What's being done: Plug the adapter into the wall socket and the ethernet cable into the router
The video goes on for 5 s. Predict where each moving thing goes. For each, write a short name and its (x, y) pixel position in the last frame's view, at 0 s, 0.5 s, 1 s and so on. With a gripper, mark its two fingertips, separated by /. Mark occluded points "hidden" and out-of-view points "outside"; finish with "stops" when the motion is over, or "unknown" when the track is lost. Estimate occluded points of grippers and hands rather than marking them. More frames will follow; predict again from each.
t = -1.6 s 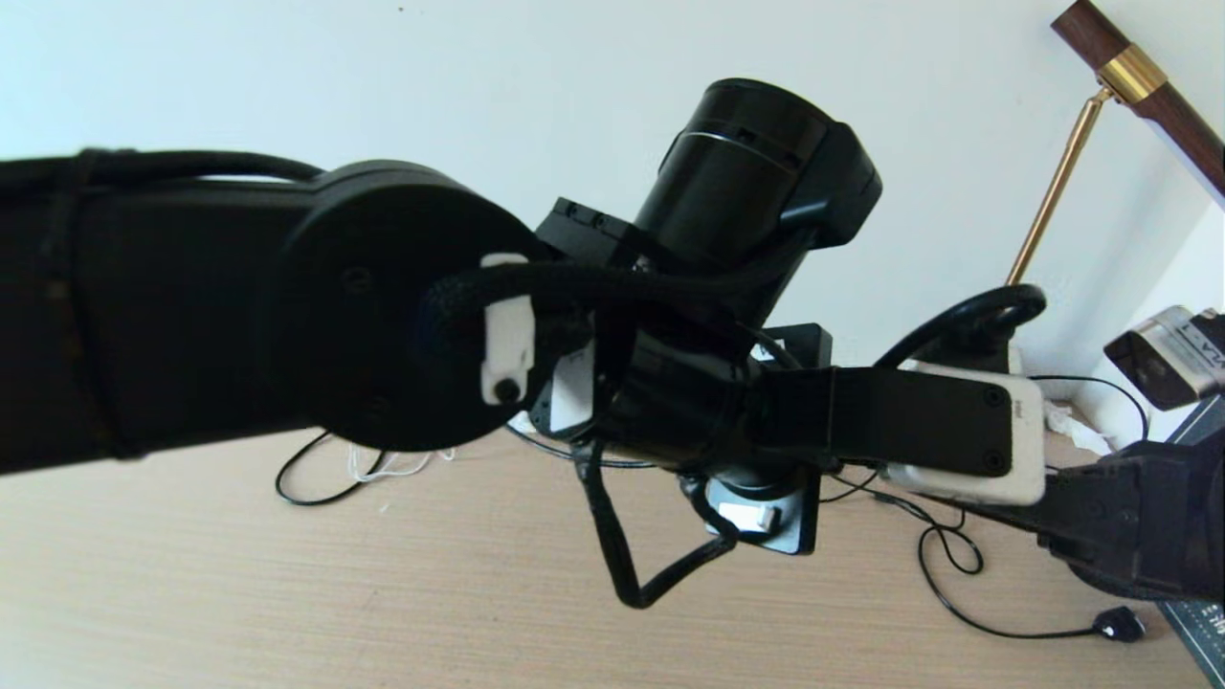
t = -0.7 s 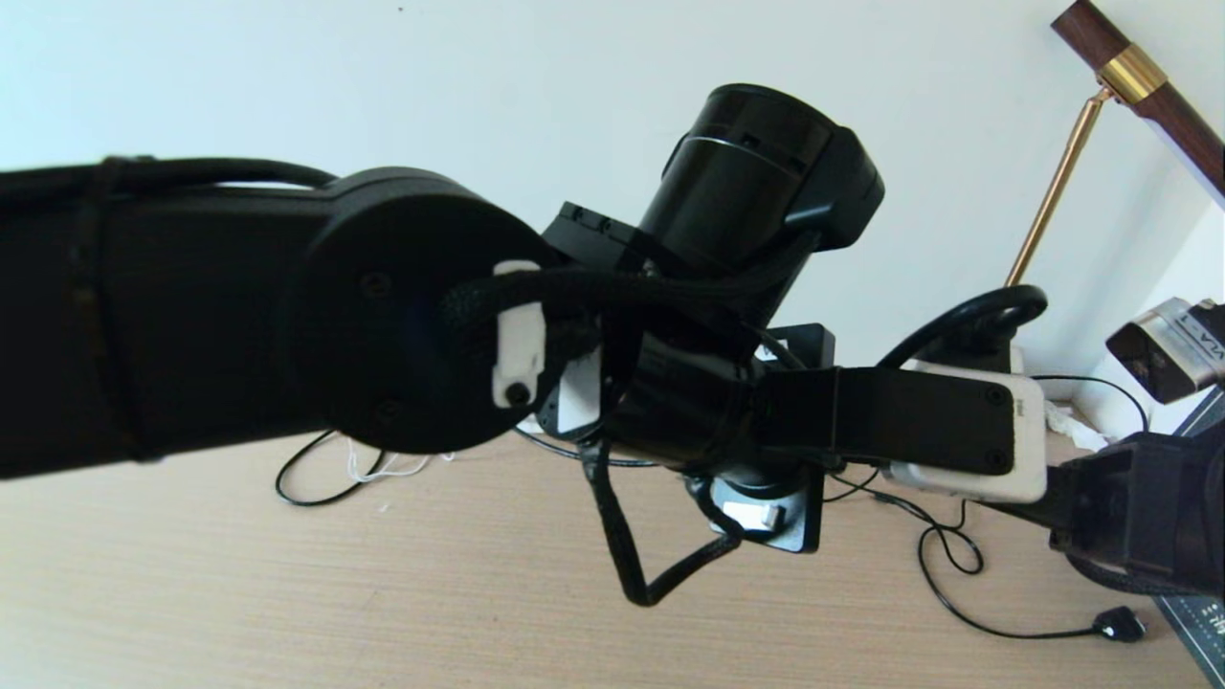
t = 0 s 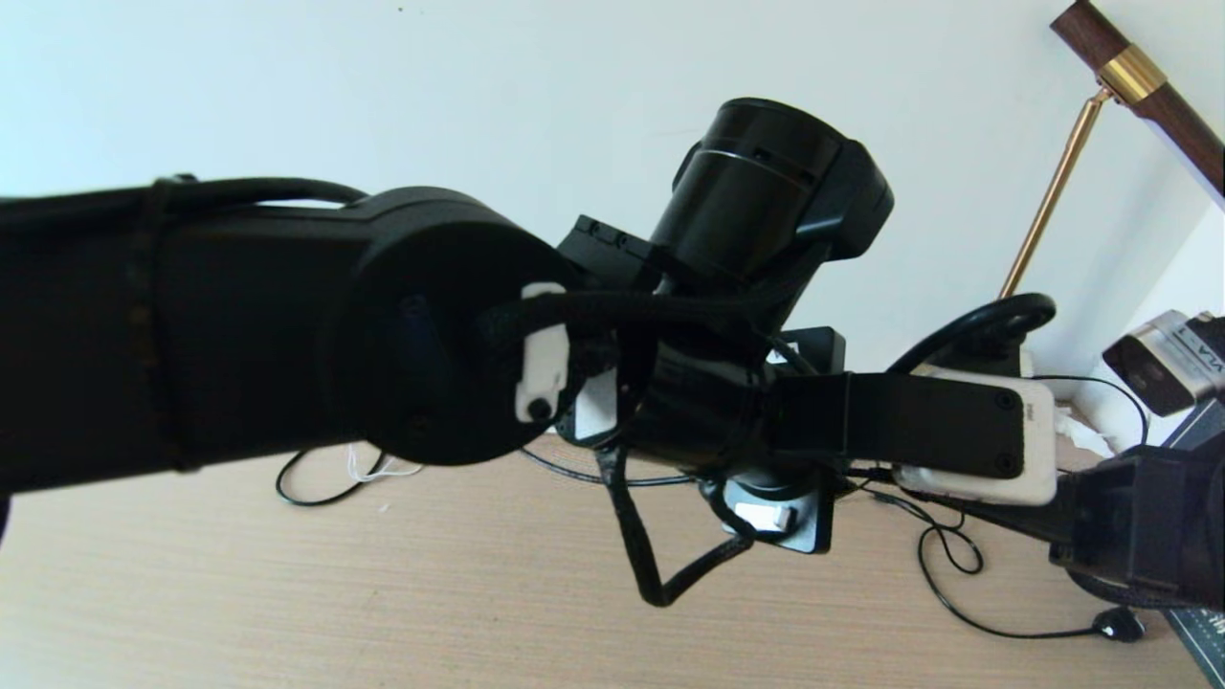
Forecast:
black ethernet cable: (603, 477) (608, 453) (614, 432) (622, 424) (621, 408) (614, 393) (612, 381) (609, 390) (603, 398) (595, 405) (588, 410)
robot's left gripper: (853, 420)/(851, 466) (855, 372)/(846, 497) (884, 268)/(887, 461) (837, 285)/(849, 515) (850, 257)/(873, 488) (892, 246)/(916, 452) (827, 240)/(863, 421) (819, 232)/(854, 408) (810, 250)/(842, 413) (810, 255)/(841, 417) (820, 267)/(847, 432)
robot's right gripper: (911, 471)/(910, 473) (924, 442)/(922, 448) (924, 399)/(920, 414) (923, 364)/(919, 380) (910, 348)/(907, 365) (899, 328)/(896, 345) (905, 309)/(901, 327) (892, 323)/(888, 340) (883, 335)/(879, 352) (870, 344)/(868, 361) (862, 349)/(859, 365)

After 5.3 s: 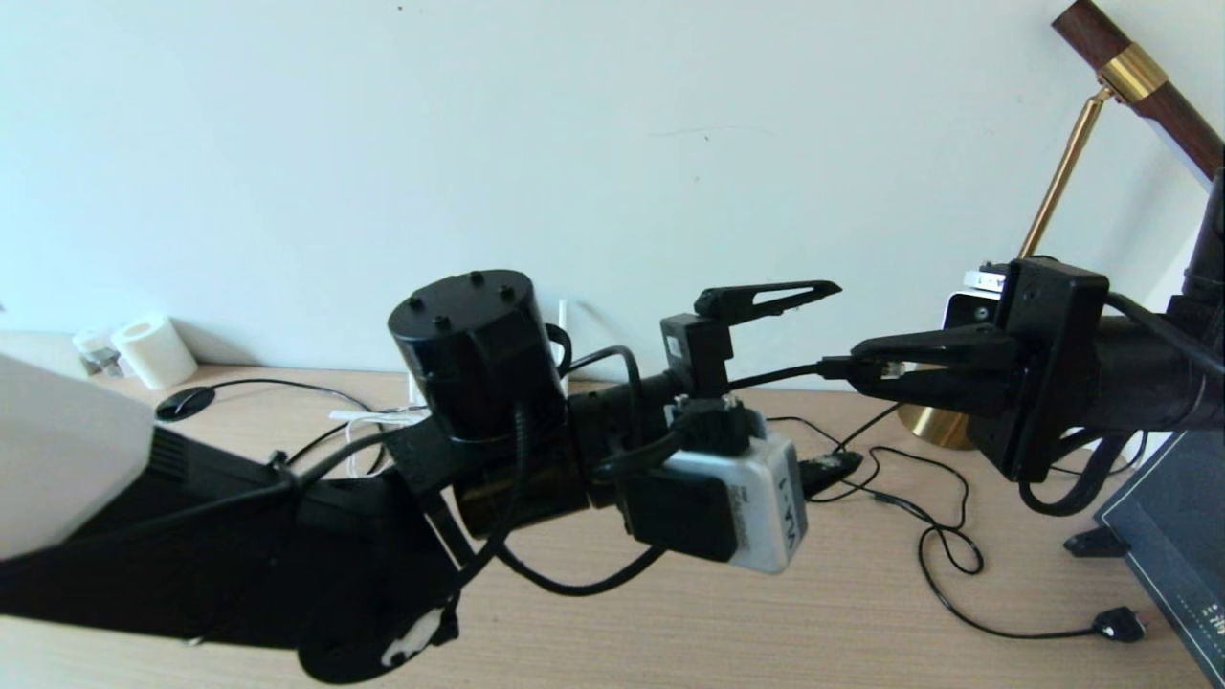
black ethernet cable: (586, 410) (584, 411) (582, 415) (579, 416) (550, 418) (443, 408) (335, 453) (281, 484) (288, 516) (311, 524) (310, 528)
robot's left gripper: (830, 285)/(848, 449) (827, 320)/(839, 450) (829, 385)/(831, 395) (830, 385)/(831, 395) (796, 364)/(798, 374) (603, 295)/(608, 304) (456, 360)/(462, 366) (372, 384)/(379, 387) (360, 461)/(367, 463) (385, 467)/(392, 468) (376, 482)/(383, 483)
robot's right gripper: (860, 350)/(857, 366) (858, 353)/(855, 369) (856, 357)/(854, 373) (856, 347)/(851, 379) (865, 316)/(847, 428) (905, 320)/(899, 403) (1099, 470)/(1183, 460) outside outside outside outside

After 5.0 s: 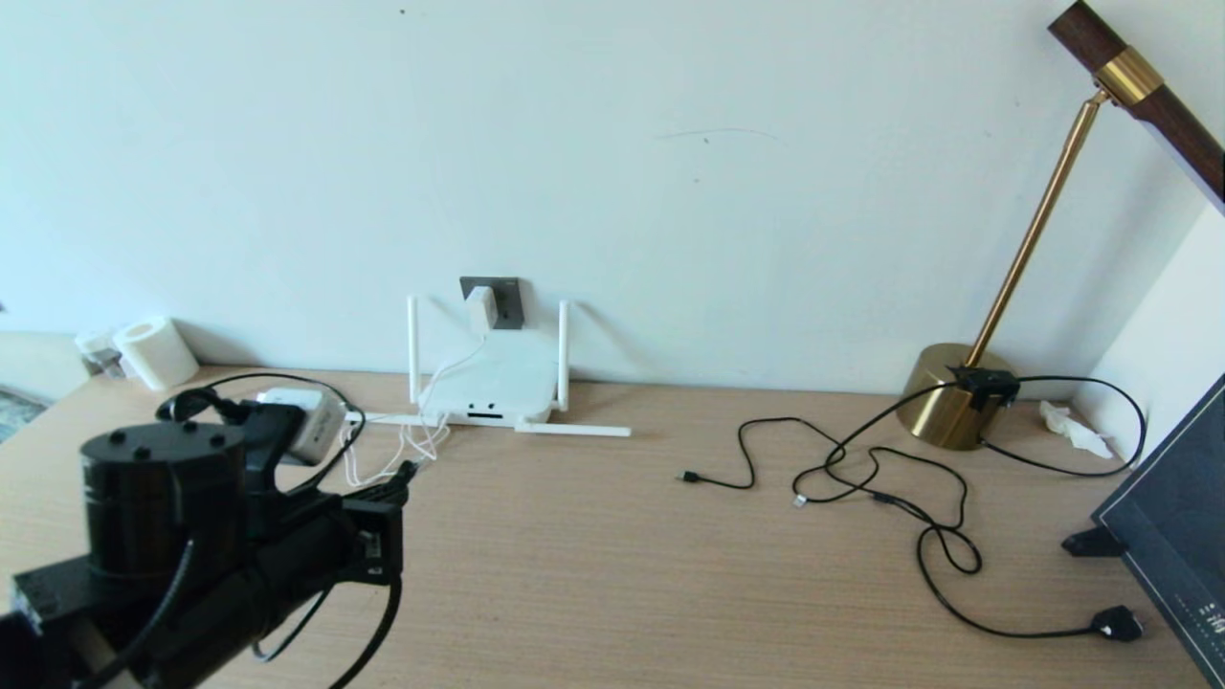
black ethernet cable: (310, 528) (311, 532) (322, 524) (325, 542) stops
robot's left gripper: (376, 482)/(383, 483) (365, 481)/(373, 481) (380, 467)/(387, 467) (391, 510)/(398, 511) (402, 521)/(409, 521) (400, 522)/(407, 523) (412, 514)/(419, 514) (414, 527)/(421, 526) (416, 534)/(423, 534) (418, 539)/(425, 539) (417, 520)/(424, 519)

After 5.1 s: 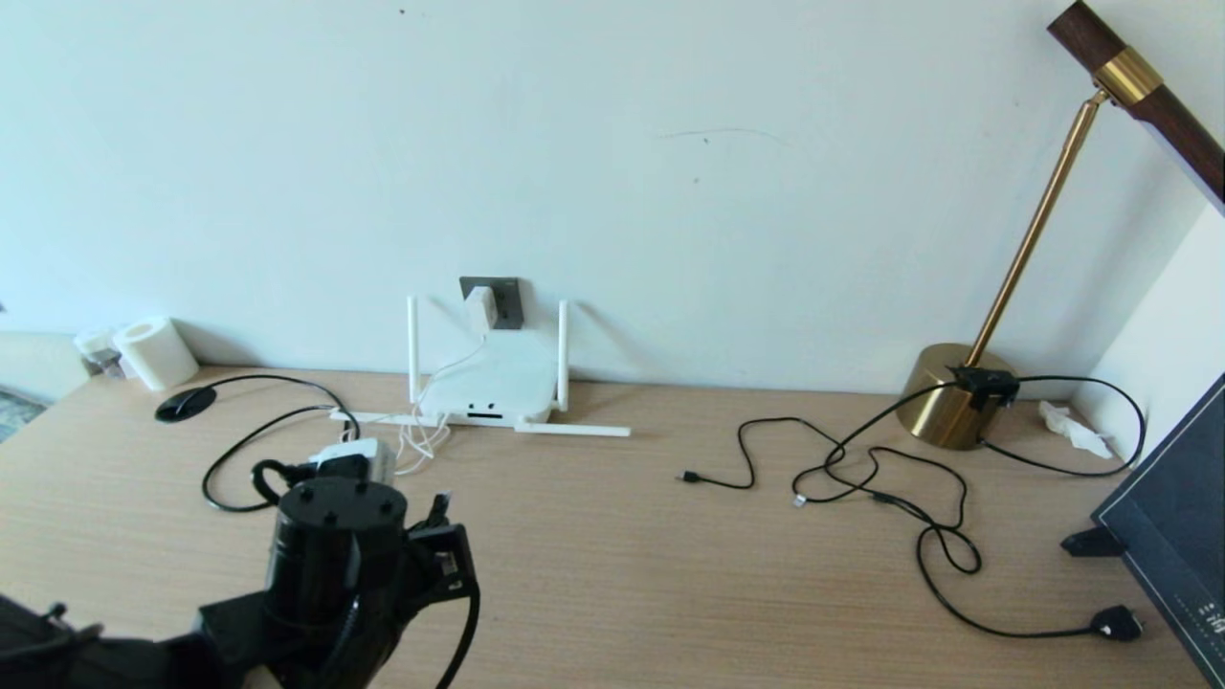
black ethernet cable: (327, 545) (338, 541) (348, 536) (345, 510) (340, 499) (337, 496) (337, 497) (337, 498) (331, 490) stops
robot's left gripper: (421, 514)/(428, 513) (446, 514)/(453, 514) (468, 493)/(474, 493) (465, 460)/(471, 460) (465, 458)/(470, 458) (461, 461)/(466, 460) (475, 464)/(479, 462) (476, 465)/(480, 464) (468, 448)/(473, 447) (471, 442)/(476, 441) (478, 435)/(483, 434)

